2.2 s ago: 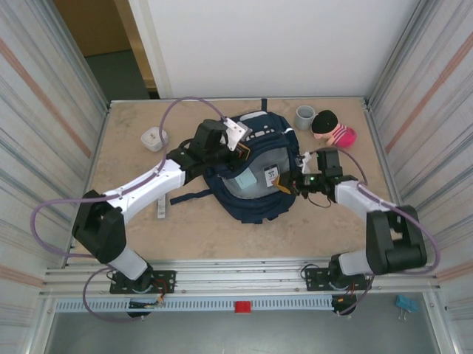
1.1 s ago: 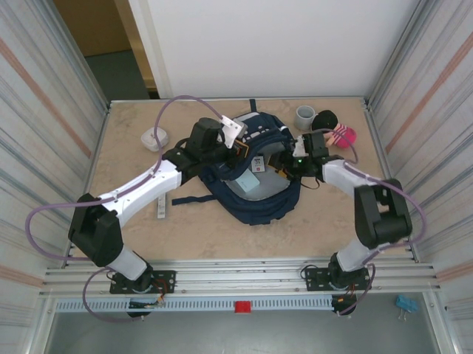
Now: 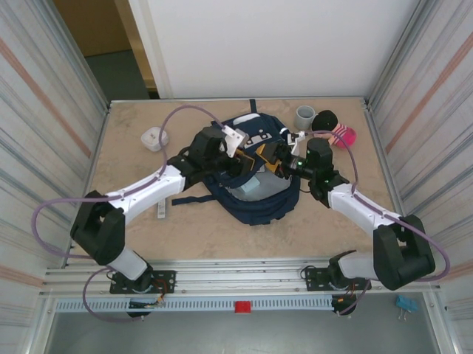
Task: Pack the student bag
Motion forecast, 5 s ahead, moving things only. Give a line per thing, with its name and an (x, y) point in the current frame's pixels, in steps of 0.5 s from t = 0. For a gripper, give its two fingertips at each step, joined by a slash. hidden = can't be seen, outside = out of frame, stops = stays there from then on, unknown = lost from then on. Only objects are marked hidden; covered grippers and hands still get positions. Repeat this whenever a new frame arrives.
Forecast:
robot's left gripper: (243, 154)/(252, 161) (202, 177)/(216, 183) (210, 181)/(222, 188) (224, 182)/(227, 184) (226, 187)/(226, 187) (226, 192)/(226, 192) (227, 194)/(228, 195) (233, 200)/(234, 201) (234, 207)/(234, 207) (236, 212)/(236, 212) (244, 214)/(251, 223)
robot's right gripper: (259, 149)/(264, 157) (259, 145)/(260, 146) (257, 138)/(257, 139) (257, 138)/(257, 139) (257, 137)/(258, 139) (243, 156)/(249, 162) (244, 160)/(246, 162) (246, 162)/(248, 163) (263, 171)/(268, 177) (266, 185)/(266, 186) (267, 183)/(268, 184)

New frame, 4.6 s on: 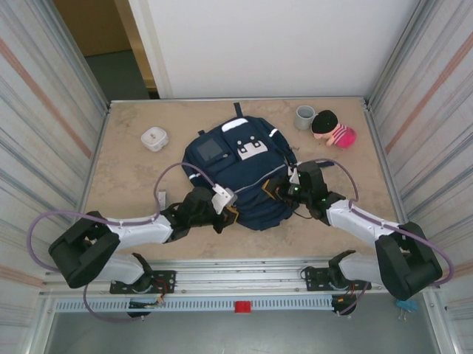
robot's left gripper: (238, 214)/(238, 214) (243, 210)/(251, 225) (227, 178)/(232, 201) (244, 186)/(244, 208) (244, 189)/(245, 192) (247, 188)/(248, 190) (249, 186)/(250, 188) (250, 184)/(251, 186) (250, 184)/(251, 186) (255, 189)/(256, 190) (255, 189)/(256, 189)
robot's right gripper: (265, 186)/(266, 187) (269, 180)/(270, 181) (273, 179)/(274, 179) (274, 178)/(274, 179) (283, 172)/(291, 177) (262, 197)/(274, 198) (253, 190)/(264, 192) (268, 184)/(273, 185) (278, 178)/(290, 184) (261, 187)/(269, 189) (262, 183)/(270, 184)

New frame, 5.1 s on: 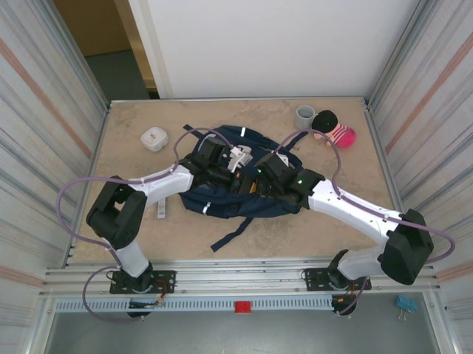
robot's left gripper: (256, 188)/(256, 189) (256, 188)/(257, 188) (255, 186)/(256, 187) (241, 187)/(247, 193) (208, 196)/(222, 194) (201, 193)/(214, 187) (205, 165)/(219, 159) (200, 197)/(211, 187) (209, 201)/(218, 191) (215, 197)/(218, 192) (214, 194)/(214, 193)
robot's right gripper: (264, 183)/(270, 184) (269, 183)/(274, 183) (275, 183)/(275, 183) (277, 193)/(278, 193) (274, 199)/(275, 199) (260, 203)/(260, 203) (239, 201)/(239, 201) (232, 200)/(232, 200) (230, 199)/(230, 199) (229, 198)/(230, 198) (237, 199)/(237, 199)

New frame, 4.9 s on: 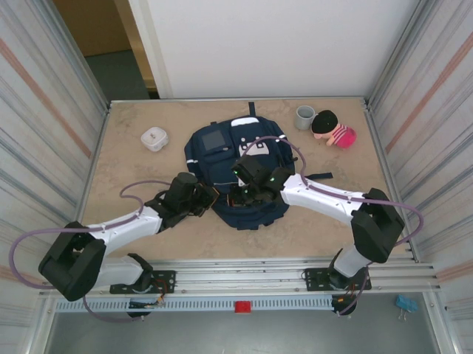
navy blue backpack: (241, 171) (240, 171) (239, 171) (236, 173) (232, 174) (232, 175) (233, 175) (232, 176) stops
robot's left gripper: (216, 195)/(217, 194) (213, 194)/(213, 194) (213, 195)/(213, 194) (200, 191)/(200, 191) (206, 174)/(219, 178) (235, 179)/(241, 192) (235, 188)/(236, 190) (228, 187)/(233, 204) (242, 188)/(242, 189) (238, 190)/(238, 191) (237, 192)/(237, 192)
robot's right gripper: (233, 199)/(234, 199) (239, 202)/(240, 202) (237, 206)/(239, 206) (259, 198)/(260, 198) (255, 192)/(256, 192) (253, 190)/(254, 190) (264, 185)/(265, 185) (258, 190)/(259, 190) (260, 185)/(261, 185) (278, 174)/(279, 174) (277, 163)/(278, 163)

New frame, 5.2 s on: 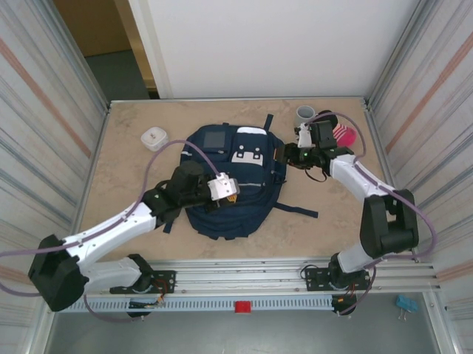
robot's left gripper: (232, 184)/(235, 195) (216, 180)/(222, 201) (223, 191)/(223, 191) (217, 188)/(217, 189) (216, 186)/(216, 186) (215, 184)/(215, 184) (215, 184)/(216, 184) (215, 184)/(216, 184) (214, 182)/(214, 182) (219, 181)/(219, 181) (222, 179)/(222, 179)
robot's right gripper: (277, 155)/(286, 158) (267, 167)/(277, 164) (267, 171)/(278, 167) (265, 167)/(275, 169) (253, 170)/(261, 171) (256, 183)/(261, 183) (252, 179)/(259, 179) (256, 182)/(258, 181) (257, 182)/(257, 182) (237, 187)/(239, 187) (252, 175)/(260, 181)

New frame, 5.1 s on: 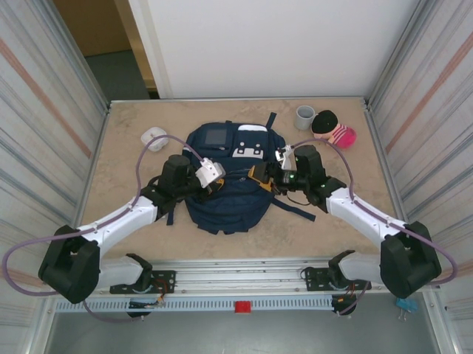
navy blue backpack: (233, 176) (230, 178) (225, 176) (223, 177) (222, 177) (222, 178) (234, 178) (239, 179) stops
robot's left gripper: (222, 179)/(222, 180) (222, 181)/(222, 182) (216, 182)/(225, 191) (216, 193)/(229, 193) (229, 188)/(240, 189) (233, 186)/(237, 186) (210, 195)/(211, 195) (218, 194)/(218, 194) (221, 193)/(222, 193) (211, 187)/(212, 187) (204, 182)/(205, 183)
robot's right gripper: (251, 172)/(258, 179) (251, 167)/(253, 170) (252, 169)/(252, 169) (244, 171)/(244, 172) (243, 171)/(244, 172) (244, 172)/(244, 173) (262, 168)/(262, 168) (262, 164)/(273, 161) (232, 190)/(238, 176) (235, 179)/(235, 178) (239, 182)/(241, 172)

